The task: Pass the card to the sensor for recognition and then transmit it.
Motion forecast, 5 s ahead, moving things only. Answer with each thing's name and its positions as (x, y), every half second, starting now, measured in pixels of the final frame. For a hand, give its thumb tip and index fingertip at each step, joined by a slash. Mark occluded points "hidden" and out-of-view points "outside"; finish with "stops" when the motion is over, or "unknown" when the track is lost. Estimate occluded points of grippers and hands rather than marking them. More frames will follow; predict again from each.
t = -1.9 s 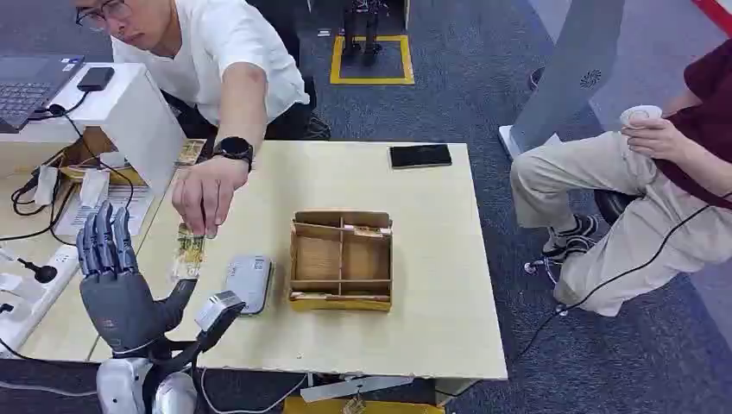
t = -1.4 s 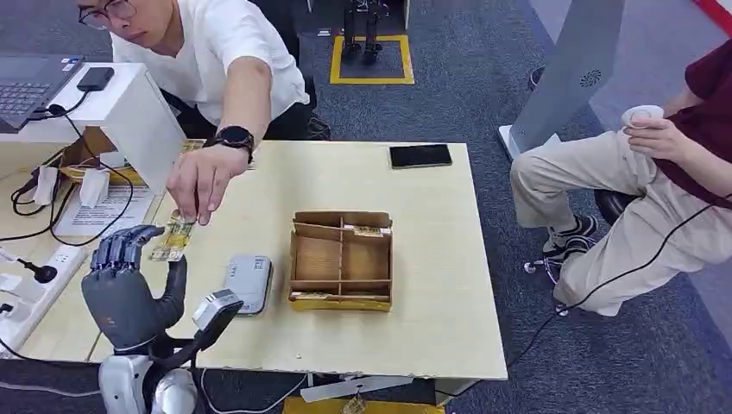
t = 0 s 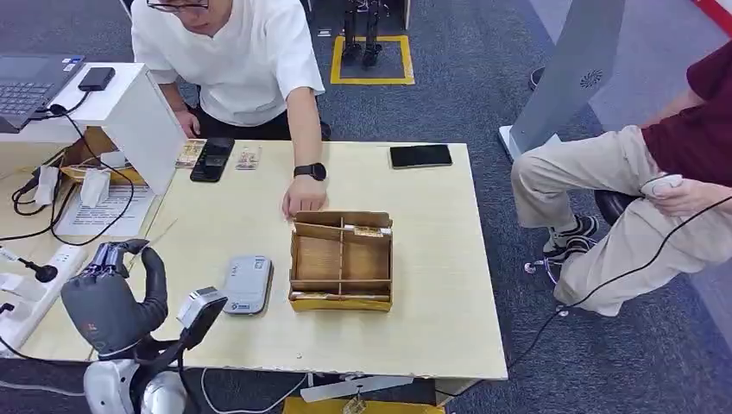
yellow printed card: (158, 238) (130, 249) (135, 260) (171, 281) (201, 300) (212, 306) (219, 303) (225, 297) (232, 291) (237, 286) (234, 282)
gray card reader: (247, 285) (247, 285) (247, 285) (247, 285) (247, 285) (246, 287) (242, 298) stops
white handheld controller: (663, 186) (647, 205) (633, 208) (629, 208) (624, 207) (614, 200) (592, 184) (587, 190) (582, 196) (580, 198) (593, 175)
robot hand: (148, 249)/(146, 242) (121, 262)/(119, 254) (133, 270)/(132, 262) (167, 290)/(165, 282) (197, 307)/(195, 299) (210, 313)/(209, 304) (214, 310)/(213, 301) (223, 306)/(222, 296) (232, 301)/(230, 291) (240, 297)/(237, 287) (236, 293)/(229, 283)
human hand with watch on the right: (286, 216)/(294, 221) (286, 216)/(294, 221) (286, 217)/(294, 221) (285, 217)/(292, 221) (277, 219)/(283, 228) (252, 228)/(255, 249) (258, 231)/(262, 237) (259, 226)/(265, 232) (261, 221)/(268, 227) stops
operator's hand: (662, 185)/(650, 198) (643, 202)/(634, 213) (631, 205)/(620, 215) (626, 205)/(615, 214) (621, 204)/(610, 213) (611, 197)/(600, 206) (587, 181)/(577, 190) (583, 185)/(573, 195) (579, 190)/(569, 200) (578, 191)/(568, 201) (597, 164)/(580, 177)

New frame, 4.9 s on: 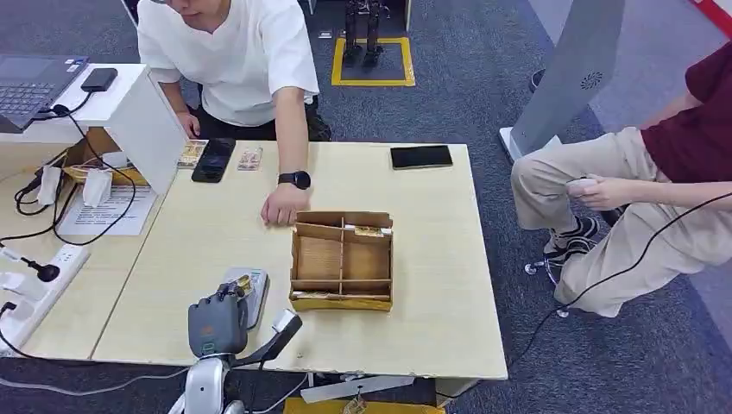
yellow printed card: (239, 286) (214, 267) (187, 232) (176, 209) (181, 175) (221, 167) (250, 157) (249, 157) hidden (247, 161) (248, 161)
white handheld controller: (584, 189) (627, 122) (605, 99) (586, 96) (595, 89) (645, 90) (701, 93) hidden hidden hidden hidden
robot hand: (241, 296)/(237, 286) (216, 278)/(201, 273) (184, 245)/(168, 242) (172, 223)/(156, 222) (182, 189)/(160, 186) (214, 192)/(177, 191) (177, 193)/(99, 180) (175, 219)/(66, 197) (179, 244)/(60, 220) (197, 278)/(87, 234) (236, 300)/(146, 249)
human hand with watch on the right: (263, 217)/(270, 223) (263, 217)/(270, 224) (237, 210)/(240, 220) (202, 187)/(203, 199) (186, 157)/(192, 188) (221, 156)/(225, 165) (247, 145)/(254, 154) (240, 144)/(241, 159) (239, 139)/(240, 158) (234, 135)/(234, 161) (247, 159)/(253, 178)
operator's hand: (588, 177)/(573, 191) (632, 109)/(610, 121) (608, 84)/(587, 99) (589, 81)/(568, 98) (599, 75)/(574, 90) (650, 77)/(626, 91) (707, 79)/(679, 93) (724, 94)/(707, 110) outside outside outside

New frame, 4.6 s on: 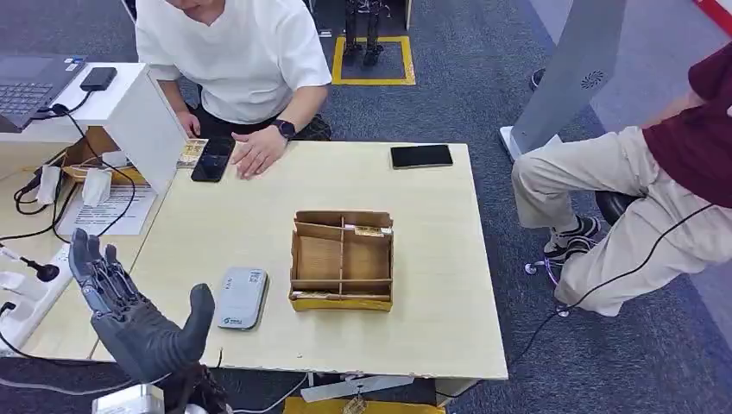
white handheld controller: hidden hidden hidden (724, 96) (716, 100) (706, 107) (685, 119) (668, 128) (655, 131) (643, 133) (636, 137)
robot hand: (201, 285)/(94, 237) (245, 304)/(160, 253) (288, 322)/(225, 269) (324, 338)/(284, 282) (332, 340)/(315, 287) (338, 341)/(344, 289) (337, 340)/(351, 283) (333, 337)/(351, 277) (324, 331)/(340, 272) (315, 325)/(329, 266) (303, 311)/(305, 250)
human hand with watch on the right: (232, 135)/(232, 161) (251, 165)/(258, 182) (270, 195)/(284, 202) (285, 218)/(305, 218) stops
operator's hand: outside outside outside (726, 63)/(718, 76) (716, 74)/(701, 81) (702, 86)/(682, 89) (677, 98)/(662, 106) (657, 108)/(646, 118) (645, 114)/(636, 125) (633, 121)/(625, 132) (627, 126)/(619, 137)

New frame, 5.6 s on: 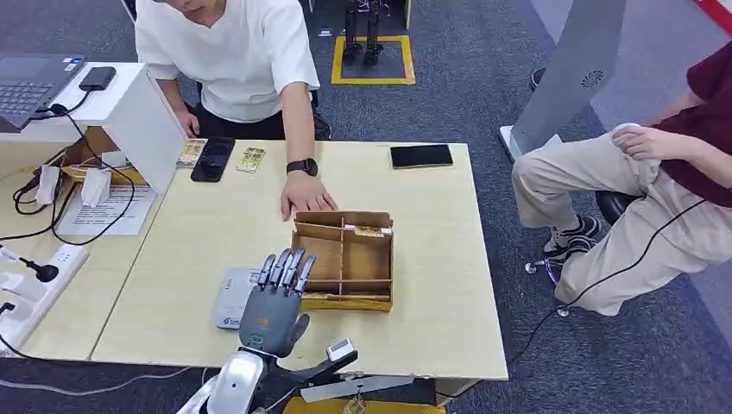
yellow printed card: (309, 296) (309, 296) (308, 297) (308, 297) (313, 298) (313, 296) (278, 353) (270, 366) stops
white handheld controller: (633, 141) (627, 144) (623, 146) (620, 149) (629, 129) (661, 96) (658, 81) (671, 82) (689, 87) (696, 94) (696, 94)
robot hand: (305, 317)/(312, 257) (312, 325)/(321, 265) (307, 314)/(313, 278) (301, 303)/(305, 291) (308, 304)/(311, 293) (299, 296)/(304, 285) (258, 254)/(268, 249) (248, 239)/(247, 227) (245, 230)/(229, 208) (263, 252)/(181, 201) (292, 287)/(210, 229)
human hand with watch on the right: (285, 218)/(305, 218) (285, 218)/(305, 218) (285, 218)/(305, 218) (285, 218)/(305, 218) (286, 218)/(307, 218) (285, 218)/(307, 220) (285, 218)/(307, 220) (285, 218)/(307, 220) (285, 218)/(307, 220) (283, 242)/(316, 233) (293, 250)/(323, 237)
operator's hand: (624, 129)/(615, 140) (619, 133)/(609, 143) (616, 134)/(605, 145) (613, 136)/(602, 146) (622, 122)/(613, 134) (657, 89)/(643, 96) (671, 68)/(643, 79) (681, 68)/(656, 81) (691, 73)/(672, 88) (700, 78)/(680, 91) (701, 73)/(684, 88)

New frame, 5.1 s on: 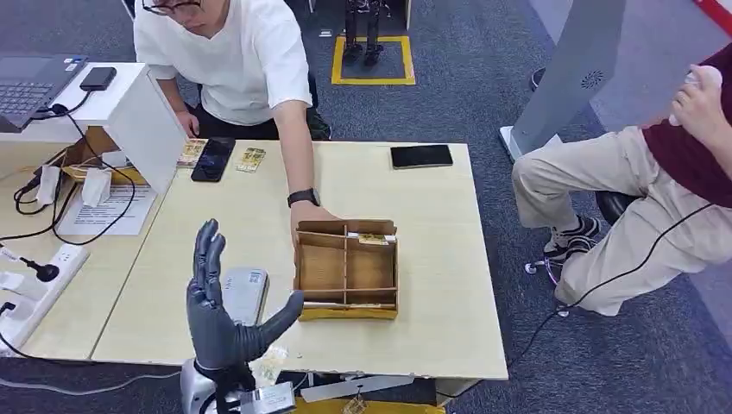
white handheld controller: (695, 94) (694, 97) (682, 93) (655, 88) (628, 88) (612, 90) (604, 91) (601, 91) (598, 91) (599, 91) (606, 91)
robot hand: (299, 294)/(220, 237) (339, 323)/(298, 268) (343, 329)/(317, 278) (357, 328)/(335, 275) (372, 312)/(353, 253) (376, 297)/(360, 234) (372, 285)/(365, 222) (361, 277)/(356, 216) (346, 260)/(334, 197) (339, 250)/(322, 188) (342, 253)/(327, 192)
operator's hand: (701, 72)/(685, 87) (698, 75)/(684, 86) (687, 72)/(673, 83) (658, 69)/(646, 79) (630, 70)/(618, 80) (613, 72)/(601, 79) (602, 74)/(591, 80) (598, 72)/(587, 80) (595, 74)/(584, 82) (597, 74)/(586, 83) (606, 72)/(595, 81)

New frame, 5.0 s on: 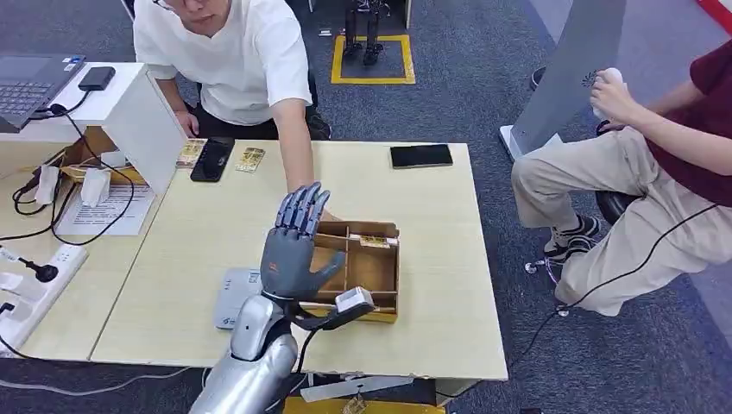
robot hand: (342, 253)/(327, 192) (352, 268)/(345, 206) (361, 283)/(363, 220) (366, 285)/(370, 221) (368, 278)/(368, 213) (370, 270)/(366, 205) (374, 274)/(371, 210) (378, 281)/(377, 218) (376, 284)/(376, 222) (372, 282)/(375, 221) (369, 271)/(374, 256)
operator's hand: (606, 72)/(595, 81) (600, 77)/(588, 85) (593, 82)/(581, 89) (594, 79)/(583, 86) (601, 72)/(589, 79) (607, 64)/(596, 72) (606, 67)/(595, 74) (602, 71)/(592, 78) (599, 71)/(589, 78) (602, 71)/(591, 79) (606, 75)/(595, 84)

